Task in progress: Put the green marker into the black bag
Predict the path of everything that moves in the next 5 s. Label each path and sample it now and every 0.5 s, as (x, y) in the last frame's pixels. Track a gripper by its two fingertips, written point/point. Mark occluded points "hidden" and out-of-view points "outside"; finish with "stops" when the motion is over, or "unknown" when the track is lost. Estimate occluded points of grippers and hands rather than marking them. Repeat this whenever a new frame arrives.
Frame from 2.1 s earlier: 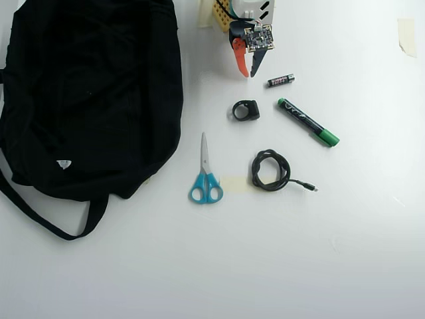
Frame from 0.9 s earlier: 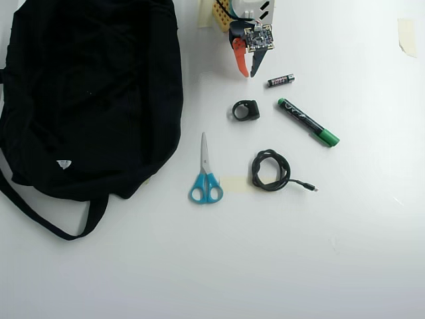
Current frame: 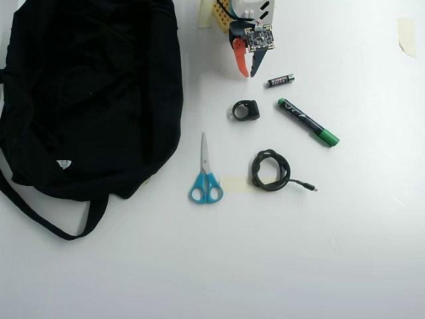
gripper: (252, 75)/(252, 75) (252, 75)/(252, 75) (252, 75)/(252, 75) (252, 75)/(252, 75) (254, 73)/(254, 73) (281, 73)/(281, 73) (315, 78)/(315, 78) (331, 74)/(331, 74) (344, 65)/(344, 65) (355, 57)/(355, 58) (353, 57)/(353, 57)

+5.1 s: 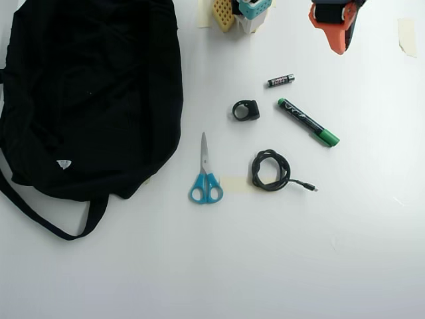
green marker: (308, 122) (308, 122) (308, 122) (308, 122) (308, 122) (308, 122) (308, 122) (309, 122) (310, 121) (322, 116) (333, 112)
gripper: (352, 57)/(352, 57) (333, 71)/(333, 71) (325, 74)/(325, 77) (324, 76)/(325, 94) (330, 93)/(332, 111) (328, 103)/(328, 122) (322, 110)/(322, 129) (318, 115)/(318, 133) (320, 118)/(319, 125) (320, 118)/(319, 121) (338, 118)/(338, 122)

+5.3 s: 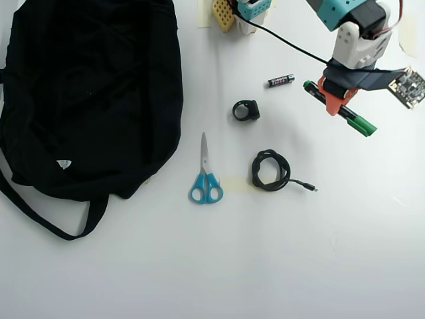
green marker: (340, 109) (311, 100) (204, 78) (118, 36) (91, 35) (95, 62) (97, 73) stops
gripper: (347, 110)/(347, 114) (332, 104)/(331, 107) (218, 98)/(213, 100) (111, 36)/(106, 34) (75, 34)/(70, 30) (151, 67)/(151, 67) (253, 84)/(253, 84) (258, 82)/(258, 82) (248, 83)/(248, 83) (247, 74)/(247, 74) (247, 74)/(247, 74)

